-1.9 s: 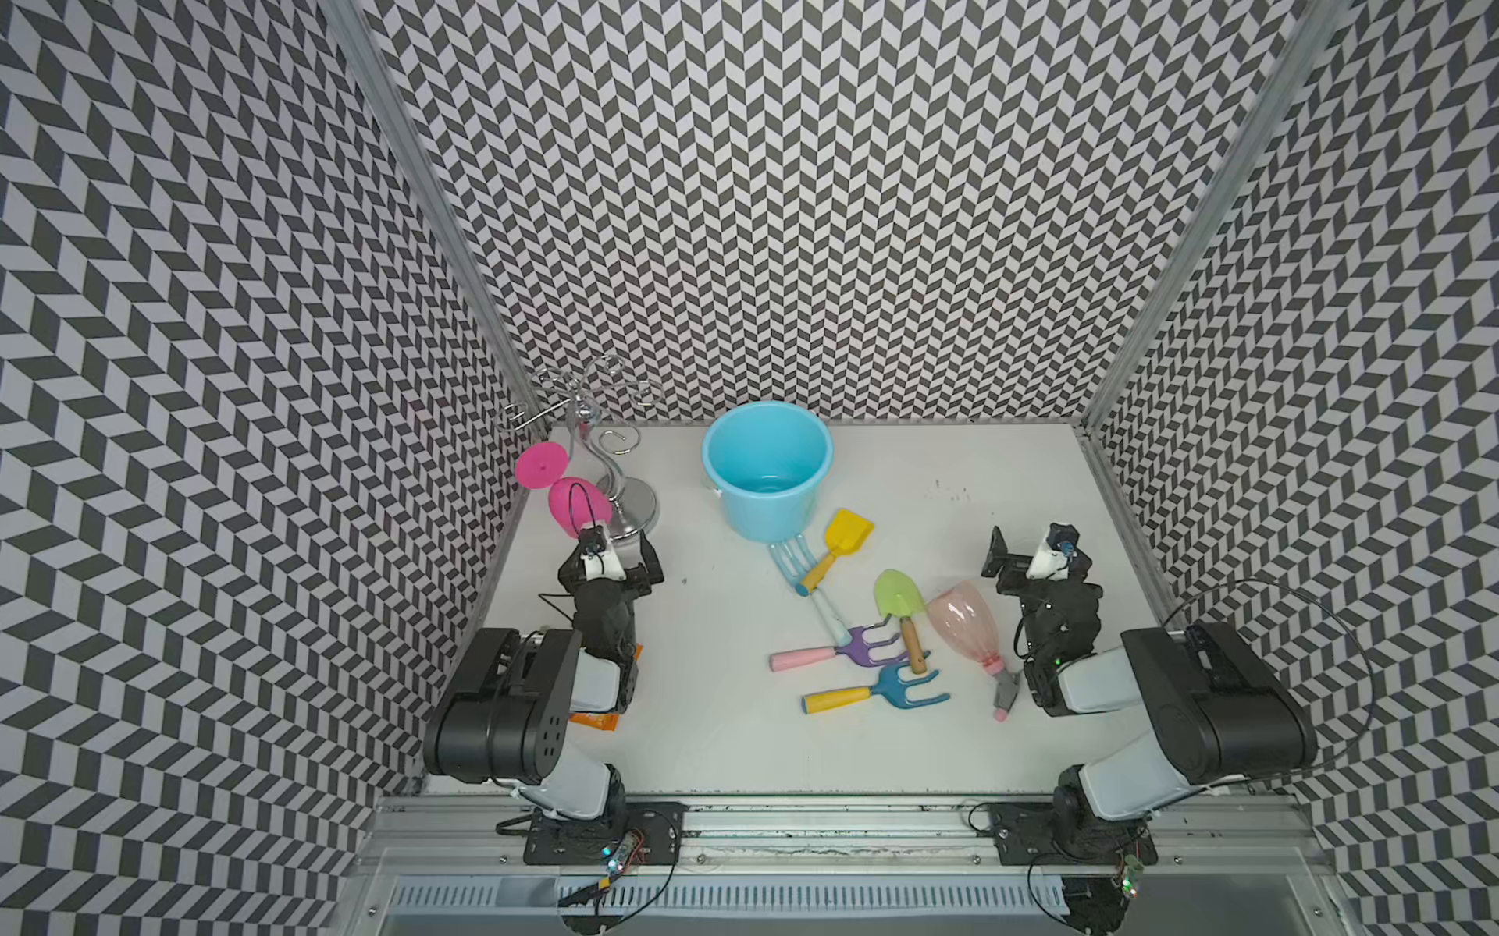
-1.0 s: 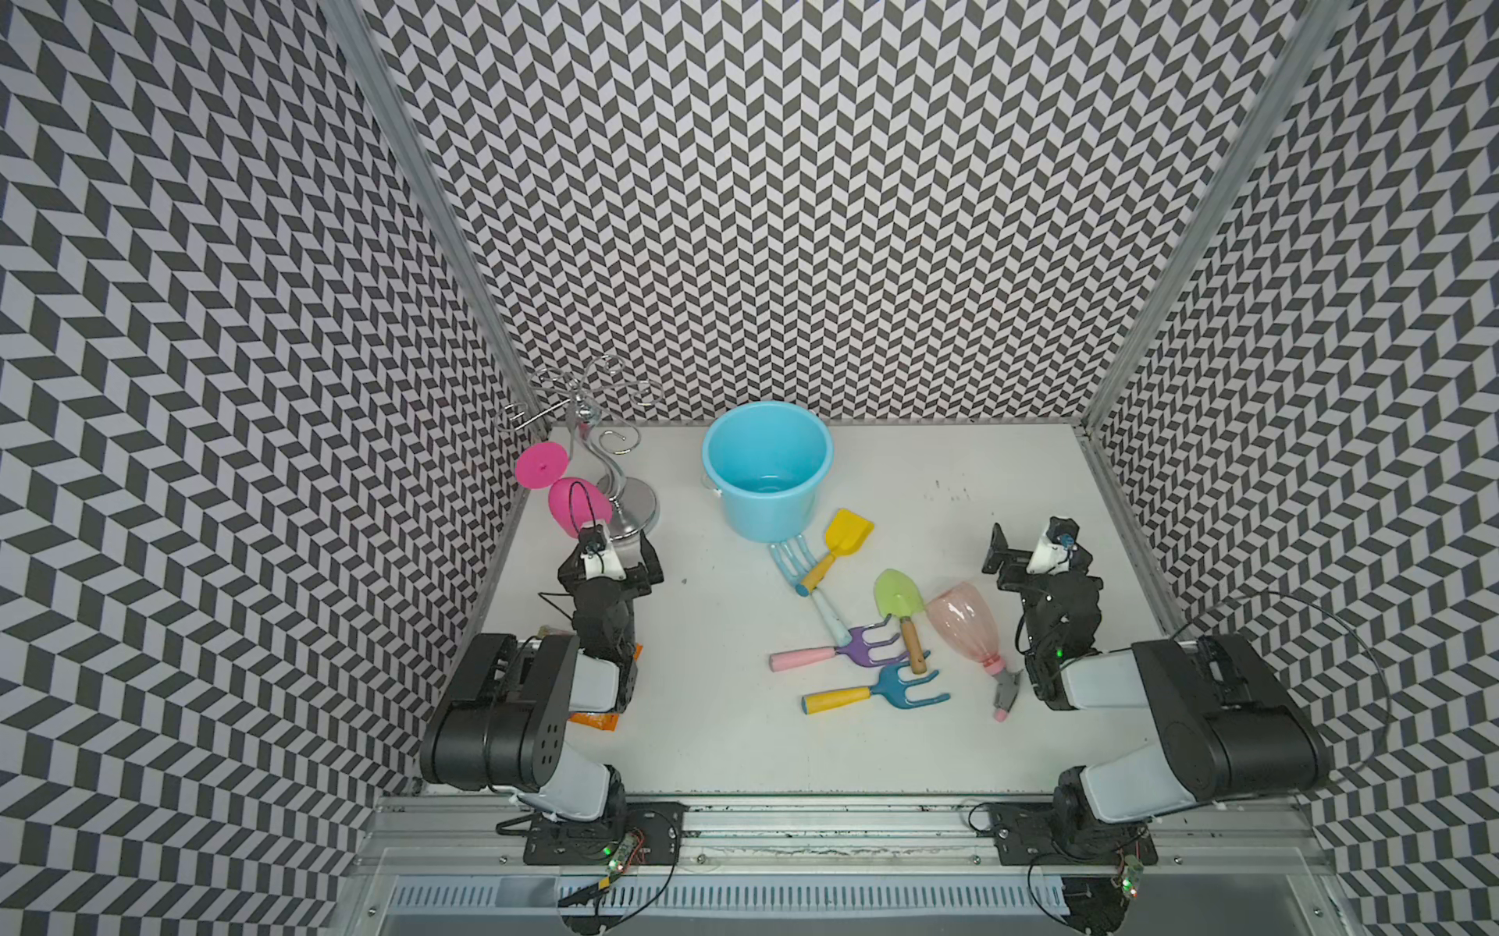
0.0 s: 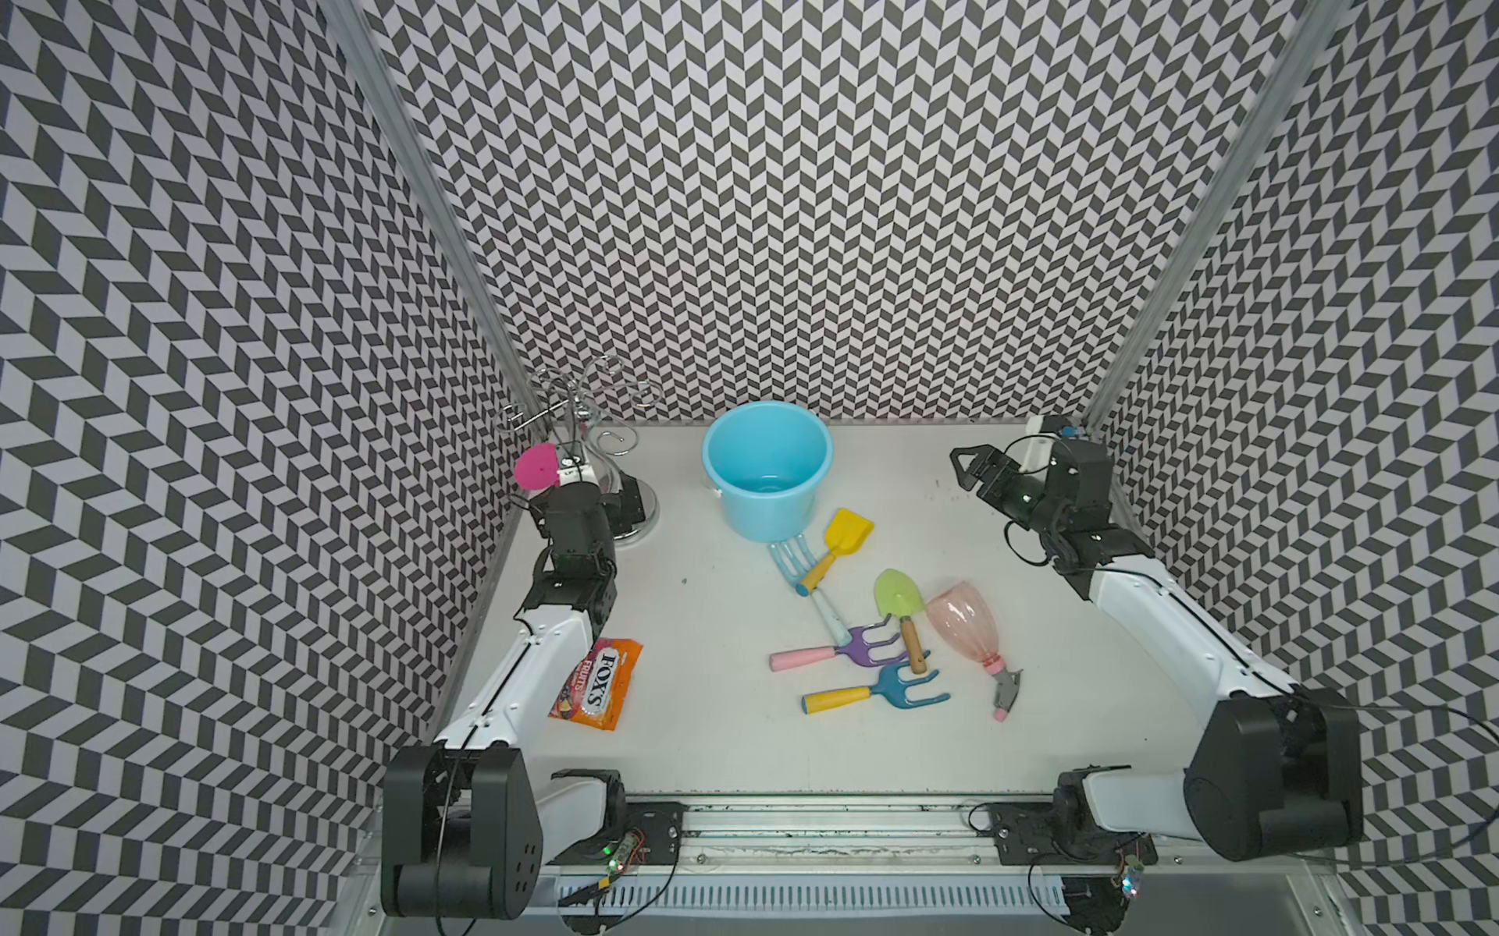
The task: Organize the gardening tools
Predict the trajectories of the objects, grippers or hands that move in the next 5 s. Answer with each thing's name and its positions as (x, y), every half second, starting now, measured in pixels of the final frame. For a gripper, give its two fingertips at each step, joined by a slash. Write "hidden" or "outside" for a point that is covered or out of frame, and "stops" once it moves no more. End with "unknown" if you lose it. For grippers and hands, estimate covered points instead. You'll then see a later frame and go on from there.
yellow toy shovel: (834, 550) (834, 550) (834, 550) (834, 550) (841, 548) (853, 545) (871, 516) (828, 432) (781, 400) (759, 426) (757, 468)
light blue garden fork: (810, 590) (810, 590) (810, 590) (810, 590) (824, 590) (837, 594) stops
robot's left gripper: (556, 489)/(621, 476) (651, 538)/(706, 539) (665, 569)/(709, 553) (666, 573)/(710, 556) (667, 574)/(711, 556) (668, 575)/(711, 556) (667, 561)/(711, 544) (666, 559)/(710, 541) (663, 565)/(708, 548) stops
robot's right gripper: (951, 454)/(985, 476) (843, 538)/(873, 549) (813, 550)/(841, 560) (819, 559)/(840, 566) (829, 557)/(845, 560) (835, 556)/(844, 559) (868, 532)/(876, 536) (847, 410)/(856, 411) (770, 417)/(778, 417) (755, 437)/(765, 436) (748, 447)/(765, 444)

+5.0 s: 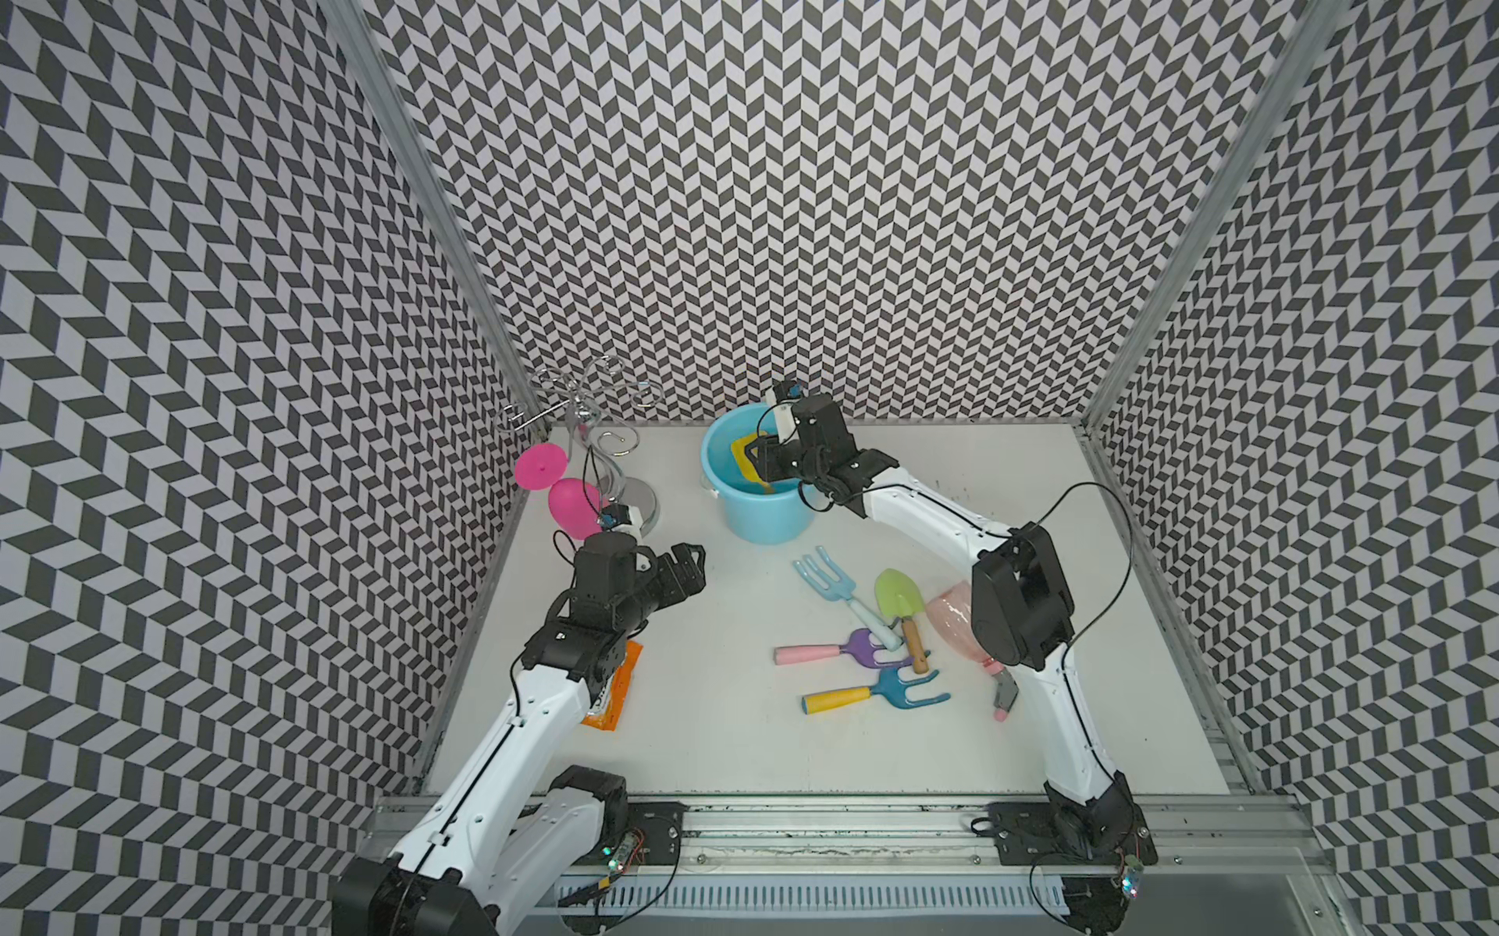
light blue garden fork: (846, 597) (846, 597) (846, 597) (846, 597) (846, 597) (846, 597) (854, 588) (869, 532) (838, 416) (782, 384) (763, 420)
robot's left gripper: (658, 569)/(703, 551) (660, 566)/(707, 551) (689, 546)/(739, 538) (753, 553)/(801, 557) (761, 572)/(808, 579) (749, 583)/(796, 589) (741, 581)/(789, 584) (708, 567)/(756, 560) (695, 573)/(742, 563) stops
robot's right gripper: (748, 446)/(765, 444) (758, 421)/(786, 417) (837, 473)/(871, 470) (857, 566)/(889, 562) (847, 605)/(874, 598) (849, 616)/(871, 610) (848, 610)/(859, 606) (864, 556)/(876, 553) (842, 441)/(855, 439) (774, 404)/(785, 402) (760, 433)/(770, 431)

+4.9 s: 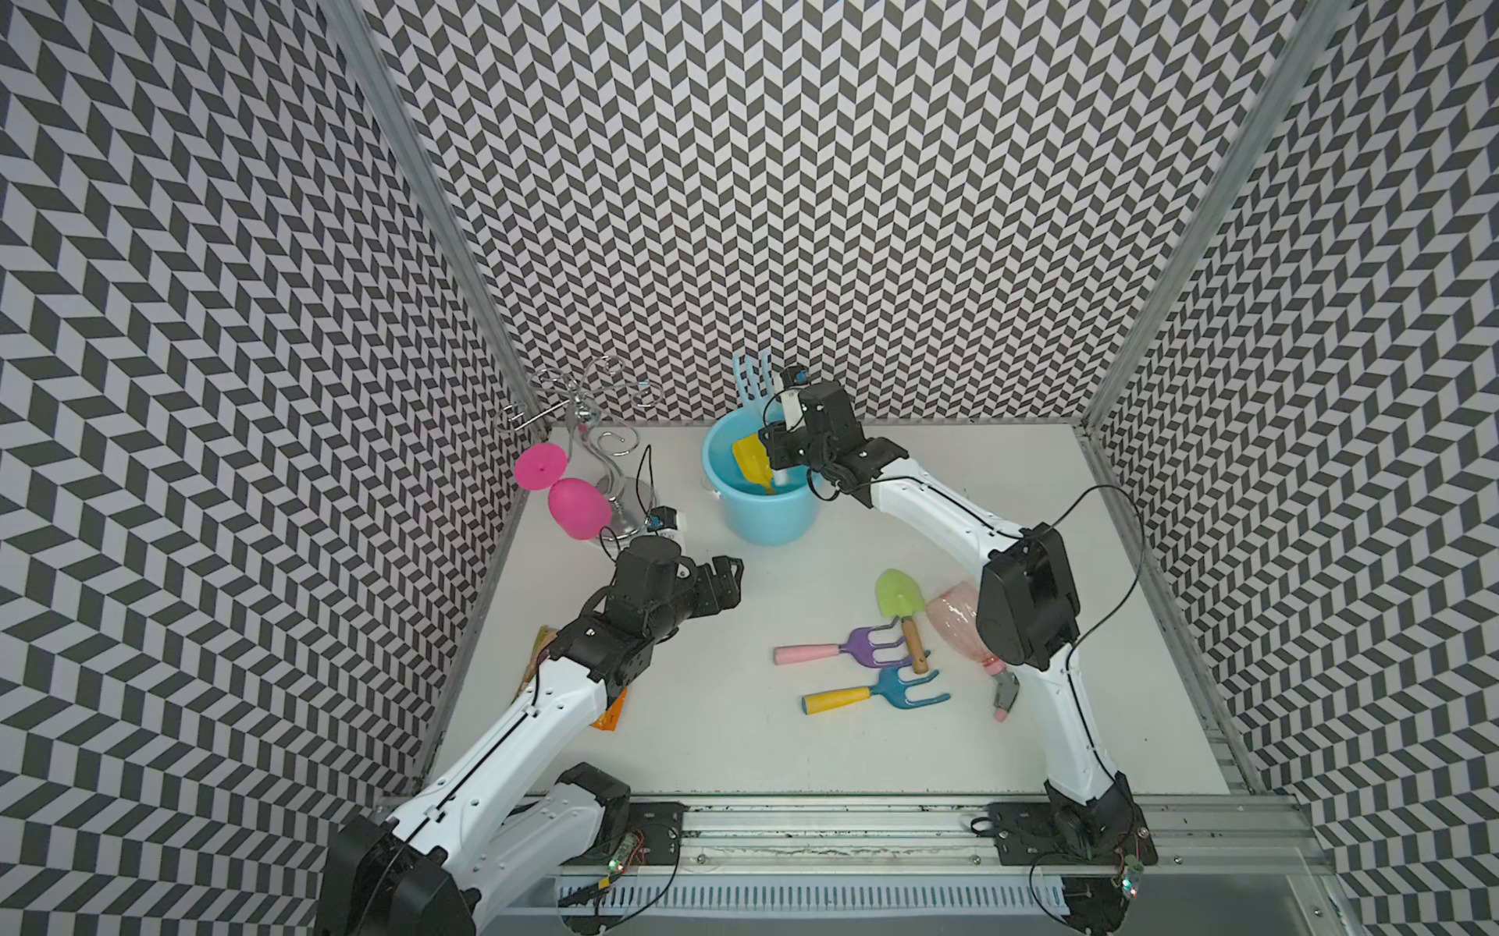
light blue garden fork: (764, 417) (761, 442) (759, 468) stops
robot's left gripper: (692, 574)/(741, 564) (691, 574)/(740, 564) (691, 573)/(740, 564) (741, 579)/(789, 583) (823, 590)/(865, 604) (865, 606)/(898, 621) (888, 612)/(921, 625) (900, 605)/(932, 615) (884, 620)/(916, 631) (902, 610)/(934, 620) (900, 611)/(929, 621)
robot's right gripper: (760, 432)/(771, 430) (754, 435)/(770, 431) (749, 436)/(771, 431) (830, 418)/(858, 417) (931, 525)/(961, 531) (947, 566)/(974, 571) (954, 578)/(982, 585) stops

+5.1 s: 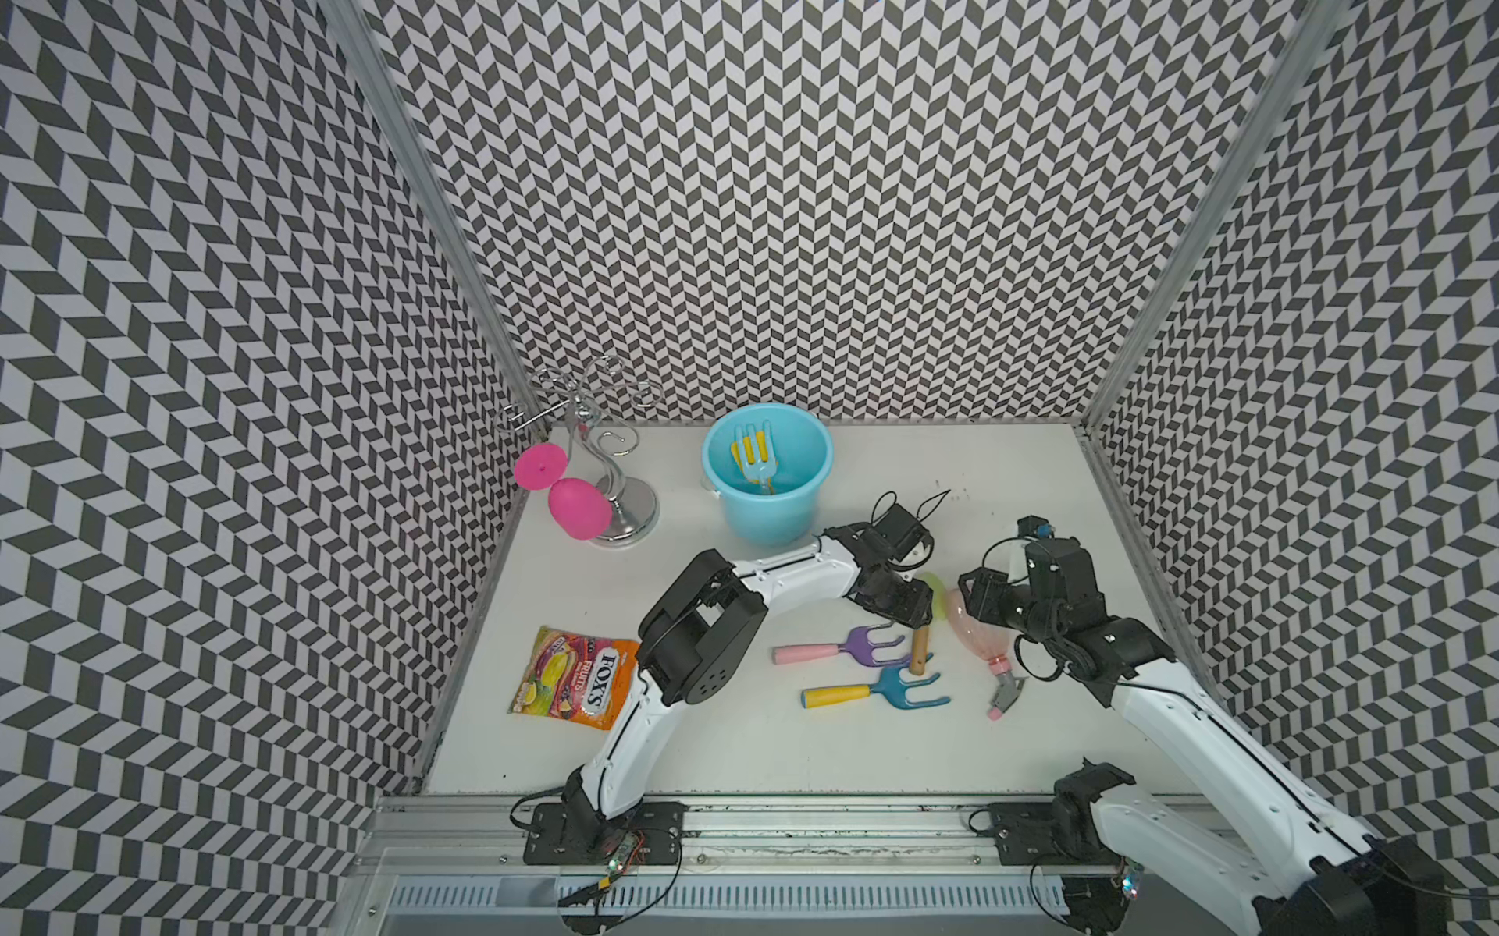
green trowel with wooden handle: (928, 618) (934, 620) (938, 620) (935, 616) (929, 608) (913, 532) (848, 431) (768, 384) (771, 421) (771, 473) hidden
robot's left gripper: (904, 612)/(932, 622) (912, 616)/(937, 627) (921, 616)/(944, 628) (920, 619)/(937, 627) (916, 611)/(928, 617) (915, 543)/(928, 546) (822, 420)/(835, 420) (765, 396)/(777, 394) (766, 430)/(778, 429) (761, 431)/(788, 430) (806, 442)/(848, 452)
robot's right gripper: (962, 579)/(990, 586) (964, 578)/(992, 585) (964, 581)/(993, 588) (965, 580)/(994, 588) (967, 579)/(995, 587) (967, 573)/(995, 581) (954, 562)/(981, 569) (942, 564)/(968, 570) (941, 564)/(968, 569) (939, 564)/(965, 570) (927, 568)/(962, 575)

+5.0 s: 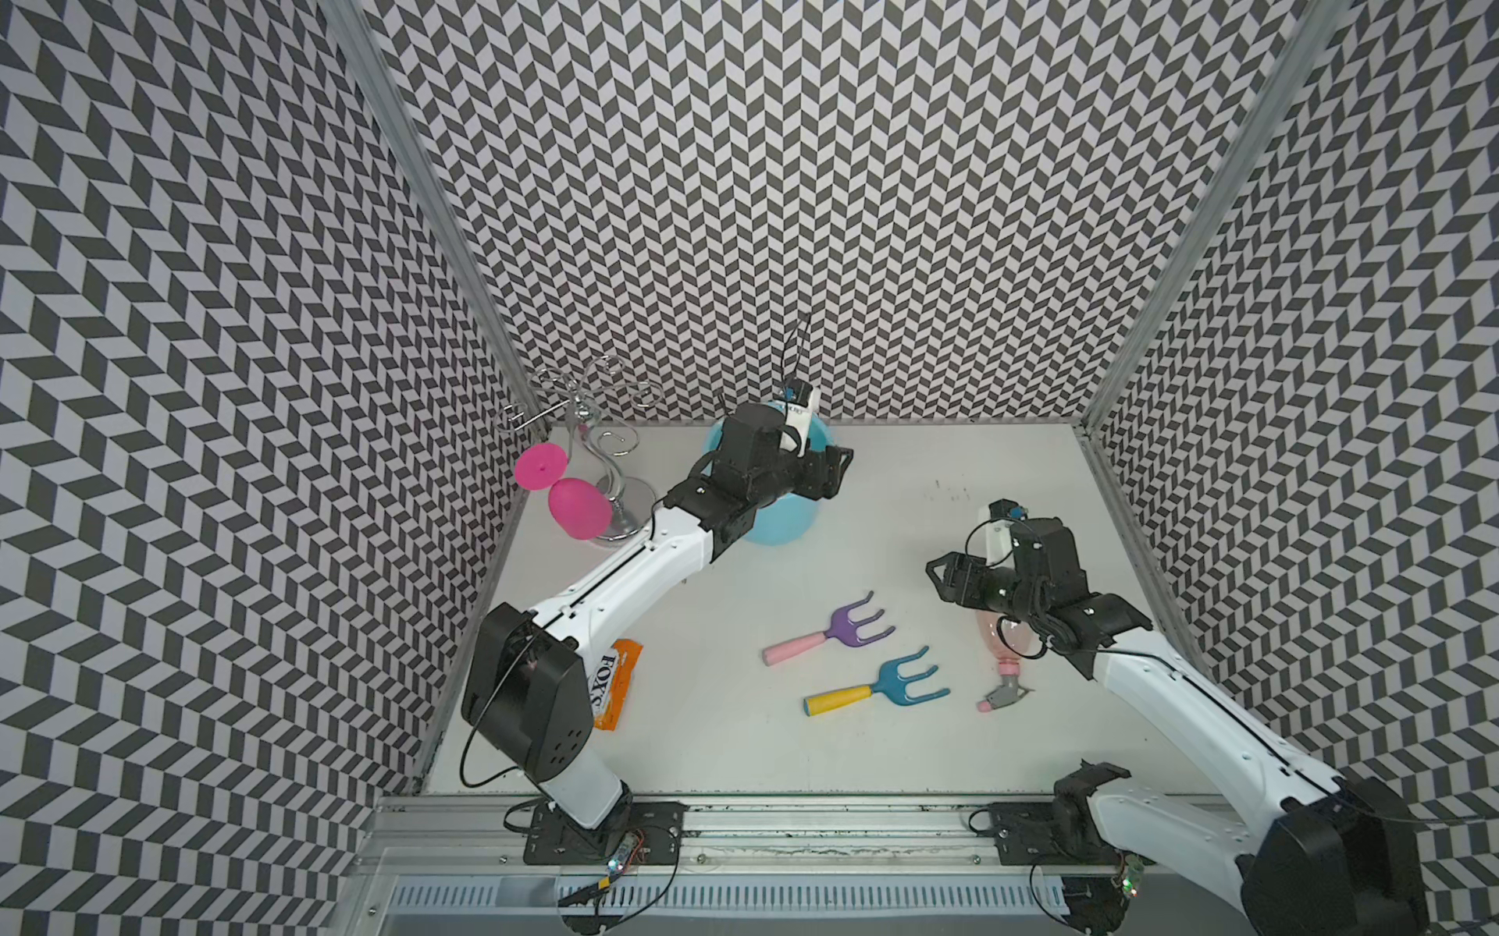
purple rake with pink handle: (829, 632) (829, 632) (829, 632) (829, 632) (831, 637) (834, 632) (860, 562) (834, 465) (799, 402) (782, 394) (780, 416)
robot's left gripper: (806, 442)/(848, 453) (818, 582)/(856, 602) (796, 627)/(835, 650) (805, 631)/(830, 648) (813, 637)/(828, 649) (820, 630)/(829, 637) (847, 567)/(857, 573) (830, 473)/(841, 476) (782, 399)/(793, 399) (773, 404)/(784, 404) (767, 429)/(778, 429)
robot's right gripper: (927, 568)/(962, 575) (919, 566)/(955, 573) (919, 571)/(954, 579) (921, 573)/(956, 580) (923, 573)/(957, 580) (927, 571)/(962, 578) (944, 556)/(979, 566) (925, 545)/(957, 552) (901, 533)/(934, 536) stops

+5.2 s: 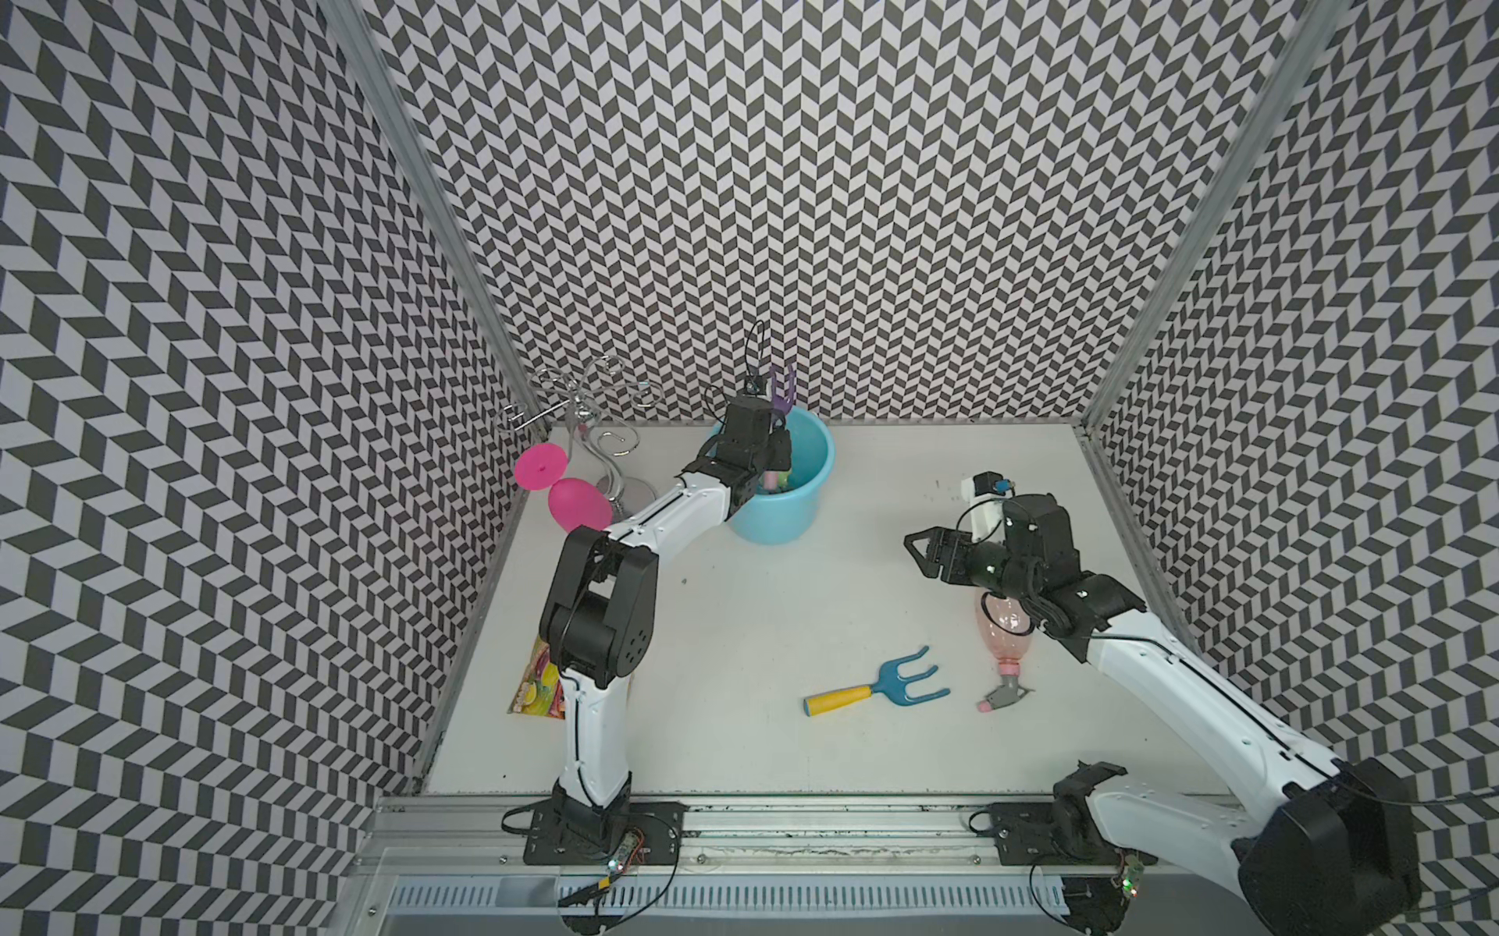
robot's left gripper: (768, 433)/(778, 433) (759, 438)/(789, 440) (761, 414)/(801, 417) (798, 464)/(841, 477) (813, 549)/(857, 570) (842, 617)/(880, 649) (847, 659)/(876, 691) (845, 675)/(868, 705) (857, 674)/(874, 696) (858, 669)/(868, 682) (853, 644)/(861, 652)
robot's right gripper: (905, 541)/(939, 545) (905, 545)/(939, 550) (907, 549)/(942, 554) (907, 549)/(942, 555) (909, 552)/(958, 561) (918, 552)/(967, 562) (940, 550)/(990, 565) (971, 544)/(1021, 567) stops

